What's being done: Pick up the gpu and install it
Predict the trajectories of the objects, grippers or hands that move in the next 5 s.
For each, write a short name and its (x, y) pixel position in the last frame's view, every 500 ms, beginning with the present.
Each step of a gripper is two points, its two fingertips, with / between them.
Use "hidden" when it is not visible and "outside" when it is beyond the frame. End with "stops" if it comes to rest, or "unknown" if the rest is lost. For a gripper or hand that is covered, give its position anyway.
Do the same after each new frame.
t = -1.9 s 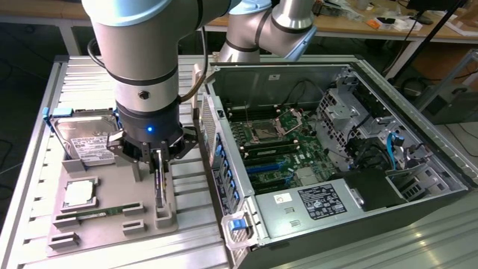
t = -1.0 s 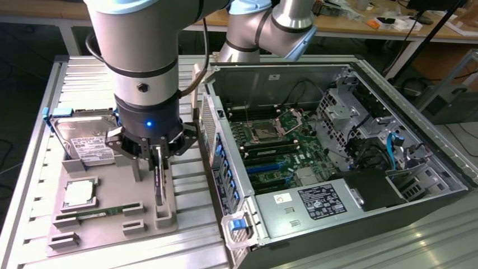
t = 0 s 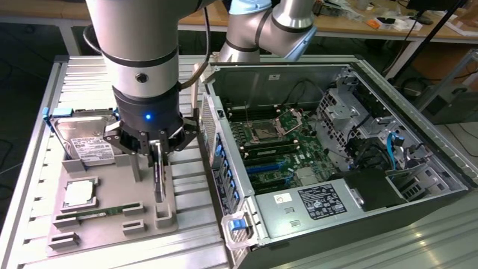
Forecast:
graphics card: (158, 173) (157, 167) (157, 162) (156, 158) stops
gripper: (163, 160)/(152, 161) (161, 151)/(150, 152) (161, 150)/(150, 151) (161, 146)/(150, 147) stops

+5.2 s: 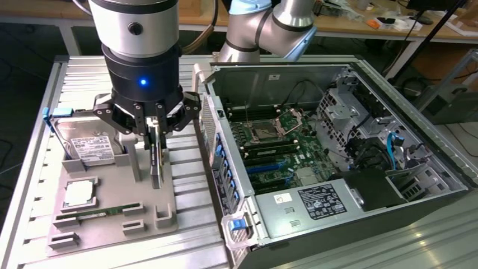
graphics card: (155, 155) (155, 154) (155, 153) (155, 152) (155, 151) (155, 150) (155, 149) (155, 148) stops

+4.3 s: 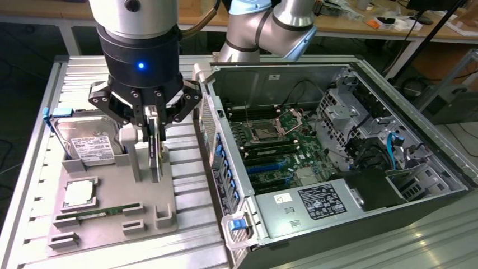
graphics card: (155, 146) (154, 145) (154, 144) (154, 143) (154, 142) (154, 142) (154, 140) (153, 139) (153, 136) (152, 132) (152, 127)
gripper: (160, 135)/(148, 136) (160, 135)/(148, 135) (160, 134)/(148, 135) (159, 132)/(147, 133) (159, 131)/(147, 132) (159, 131)/(147, 132) (159, 130)/(147, 130) (159, 128)/(147, 129) (158, 125)/(146, 126) (158, 122)/(145, 122) (158, 117)/(145, 118)

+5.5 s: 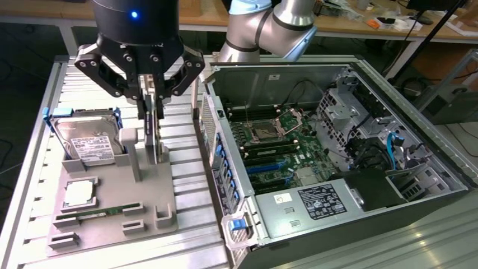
graphics card: (151, 122) (151, 119) (150, 116) (151, 115) (152, 115) (153, 114) (156, 114) (161, 114) (169, 114) (177, 113) (185, 113)
gripper: (157, 113)/(144, 113) (157, 109)/(144, 109) (157, 105)/(143, 106) (157, 105)/(143, 106) (157, 105)/(143, 106) (159, 105)/(145, 105) (163, 105)/(149, 105) (166, 105)/(153, 105) (175, 104)/(162, 104) (182, 104)/(169, 104) (188, 103)/(176, 103)

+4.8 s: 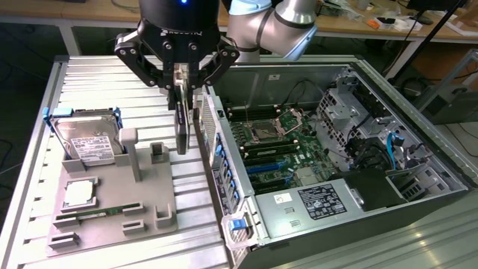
graphics card: (182, 113) (188, 112) (193, 112) (197, 111) (202, 111) (207, 111) (211, 111) (215, 111) (218, 111) (223, 111) (228, 110)
gripper: (185, 103)/(172, 104) (191, 103)/(179, 103) (196, 103)/(183, 103) (200, 102)/(188, 103) (205, 102)/(193, 102) (209, 102)/(197, 102) (213, 101)/(201, 102) (217, 101)/(205, 102) (221, 101)/(210, 101) (226, 101)/(214, 101) (230, 100)/(219, 101)

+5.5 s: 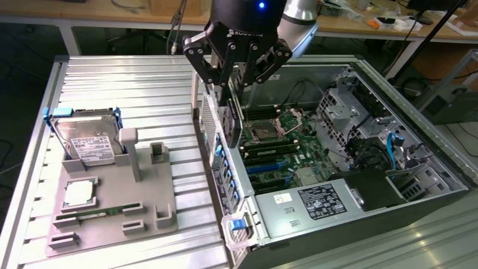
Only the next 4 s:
graphics card: (232, 110) (237, 110) (241, 110) (245, 110) (249, 110) (253, 110) (257, 109) (260, 109) (264, 109)
gripper: (234, 100)/(223, 100) (238, 100)/(226, 100) (242, 100)/(231, 100) (246, 99)/(235, 100) (250, 99)/(239, 99) (254, 99)/(243, 99) (258, 99)/(247, 99) (262, 98)/(252, 98) (266, 98)/(256, 98)

